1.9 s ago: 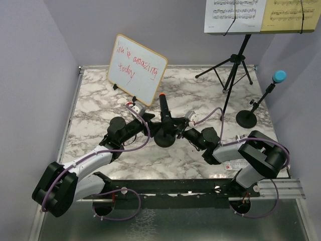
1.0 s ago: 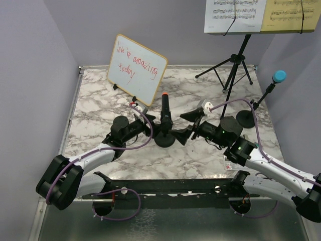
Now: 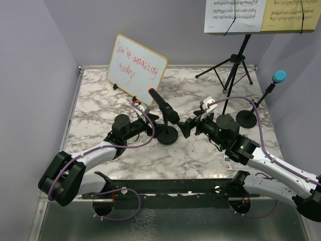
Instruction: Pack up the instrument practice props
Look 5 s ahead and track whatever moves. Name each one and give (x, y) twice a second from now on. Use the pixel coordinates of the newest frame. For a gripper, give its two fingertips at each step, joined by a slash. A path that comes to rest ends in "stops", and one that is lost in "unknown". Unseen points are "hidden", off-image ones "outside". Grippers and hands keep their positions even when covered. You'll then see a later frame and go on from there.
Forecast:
black microphone with orange tip: (165, 106) (168, 107) (169, 108) (170, 110) (170, 111) (170, 111) (170, 111) (169, 109) (168, 108) (166, 107) (167, 110)
black round-base microphone stand: (167, 128) (169, 128) (169, 128) (169, 128) (169, 129) (169, 129) (169, 129) (169, 127) (166, 126) (162, 126) (160, 125)
robot's left gripper: (160, 117)/(168, 126) (163, 116)/(171, 123) (166, 113)/(173, 119) (168, 112)/(176, 119) (169, 112)/(176, 119) (169, 112)/(176, 119) (169, 111)/(176, 119) (172, 114)/(174, 116) (169, 112)/(172, 115) (164, 110)/(167, 112) (162, 109)/(165, 112)
robot's right gripper: (178, 121)/(194, 111) (182, 125)/(197, 115) (183, 130)/(198, 121) (182, 117)/(200, 110) (170, 120)/(187, 113) (173, 124)/(183, 119) (173, 128)/(184, 121) (174, 124)/(183, 119) (174, 126)/(182, 120) (173, 126)/(181, 120) (175, 128)/(183, 122)

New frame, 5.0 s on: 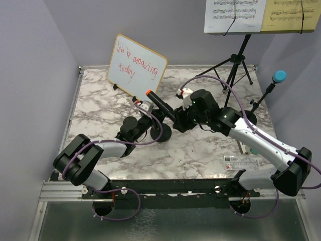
black microphone with orange tip: (167, 109) (175, 122) (179, 127) (183, 131) (184, 131) (183, 129) (182, 129) (179, 130) (172, 130) (164, 131) (161, 131)
black round-base microphone stand: (160, 126) (150, 119) (148, 119) stops
robot's left gripper: (162, 109)/(165, 111) (152, 105)/(156, 106) (140, 102)/(144, 102) (142, 105)/(150, 107) (140, 107)/(152, 110) (141, 108)/(153, 111) (138, 110)/(152, 114) (136, 110)/(151, 114) (146, 116)/(158, 130) (161, 123)/(167, 139) (168, 132)/(169, 138)
robot's right gripper: (175, 128)/(182, 122) (181, 136)/(189, 130) (188, 145)/(196, 140) (185, 133)/(194, 128) (183, 128)/(192, 123) (183, 126)/(192, 121) (183, 125)/(192, 120) (180, 126)/(188, 121) (175, 126)/(182, 121) (169, 126)/(175, 121) (167, 127)/(173, 121)

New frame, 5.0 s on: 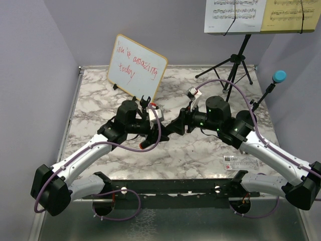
black microphone with orange tip: (161, 133) (154, 116) (125, 97) (116, 100) (118, 105) (122, 103) (123, 100) stops
robot's left gripper: (168, 132)/(169, 139) (159, 113)/(163, 120) (121, 88)/(128, 88) (112, 97)/(116, 93) (113, 102)/(116, 97) (117, 102)/(121, 93) (116, 101)/(122, 90) (114, 101)/(123, 90) (117, 103)/(131, 102) (134, 112)/(145, 123) (140, 111)/(149, 121)
robot's right gripper: (167, 127)/(173, 121) (175, 122)/(187, 112) (200, 115)/(219, 110) (214, 111)/(235, 112) (215, 111)/(236, 112) (214, 112)/(235, 112) (213, 112)/(234, 112) (211, 113)/(231, 112) (210, 115)/(230, 111) stops

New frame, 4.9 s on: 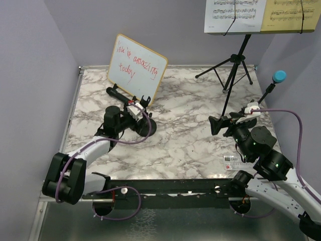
black round-base microphone stand: (146, 120) (146, 119) (139, 121) (120, 111) (96, 96) (91, 92) stops
robot's left gripper: (139, 111)/(149, 122) (147, 113)/(149, 116) (139, 115)/(142, 118) (100, 102)/(105, 103) (87, 87)/(91, 87) (79, 84)/(91, 82) (72, 86)/(91, 81) (111, 95)/(128, 93) (123, 101)/(142, 104) stops
robot's right gripper: (210, 116)/(230, 112) (210, 116)/(230, 112) (210, 116)/(230, 112) (210, 116)/(230, 112) (210, 117)/(230, 112) (210, 116)/(230, 112) (201, 122)/(219, 115) (202, 117)/(221, 113) (240, 102)/(259, 110) (259, 93)/(274, 103) (265, 93)/(271, 96)

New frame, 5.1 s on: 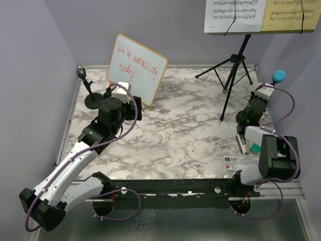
blue microphone: (279, 77) (273, 76) (233, 76) (205, 79) (191, 83) (186, 81) (183, 80) (184, 82) stops
black round-base microphone stand: (254, 108) (256, 110) (224, 110) (199, 112) (184, 113) (181, 113) (179, 113) (179, 114) (180, 116) stops
robot's left gripper: (122, 102)/(141, 106) (122, 102)/(141, 106) (125, 104)/(144, 108) (127, 103)/(146, 108) (138, 107)/(154, 114) (142, 110)/(157, 116) (150, 113)/(164, 117) (156, 109)/(169, 113) (167, 115)/(176, 115) (174, 114)/(178, 114) (175, 115)/(177, 114)
robot's right gripper: (265, 93)/(268, 94) (264, 94)/(267, 95) (228, 89)/(230, 89) (188, 95)/(190, 94) (180, 97)/(183, 97) (177, 107)/(191, 102) (182, 107)/(190, 97) (176, 108)/(178, 102) (179, 107)/(179, 106) stops

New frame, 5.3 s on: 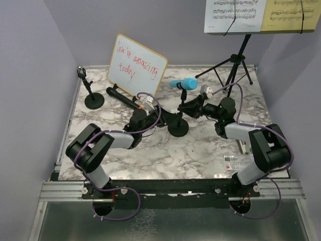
robot's left gripper: (176, 117)/(178, 116) (176, 117)/(177, 116) (175, 118)/(176, 117) (175, 118)/(175, 114) (174, 118)/(175, 114) (174, 115)/(174, 115) (173, 116)/(174, 113) (169, 117)/(176, 116) (161, 109)/(170, 120) (168, 113)/(173, 126) (173, 112)/(176, 122)

